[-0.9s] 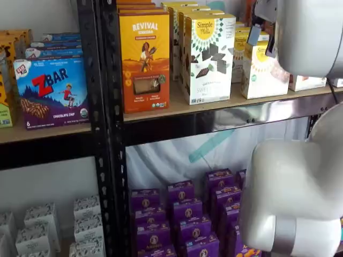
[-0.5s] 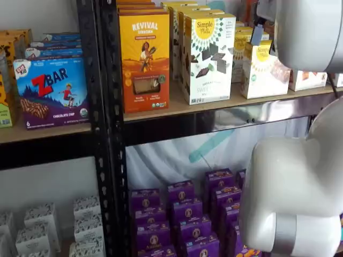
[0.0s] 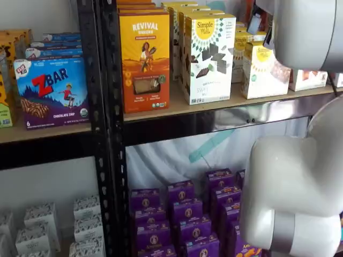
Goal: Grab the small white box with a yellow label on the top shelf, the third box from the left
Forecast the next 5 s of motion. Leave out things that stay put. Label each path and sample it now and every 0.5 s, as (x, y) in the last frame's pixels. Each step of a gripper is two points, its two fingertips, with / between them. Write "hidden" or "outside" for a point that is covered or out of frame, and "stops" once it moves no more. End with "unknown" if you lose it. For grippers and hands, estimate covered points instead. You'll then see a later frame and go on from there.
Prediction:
robot gripper: (251, 33)/(267, 48) (250, 31)/(264, 48) (251, 35)/(265, 51) (251, 39)/(265, 53) (251, 42)/(266, 56) (252, 44)/(267, 57) (252, 45)/(268, 59) (253, 47)/(268, 61) (252, 48)/(267, 62) stops

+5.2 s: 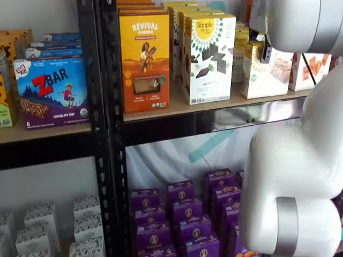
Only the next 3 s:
small white box with yellow label: (266, 70) (266, 70) (266, 70) (266, 69) (267, 67) (271, 68) (277, 69)
robot gripper: (253, 50)/(265, 63) (254, 51)/(264, 62) (256, 52)/(264, 62) (257, 52)/(264, 60) (258, 50)/(264, 59) (261, 50)/(267, 59) (267, 51)/(273, 59)

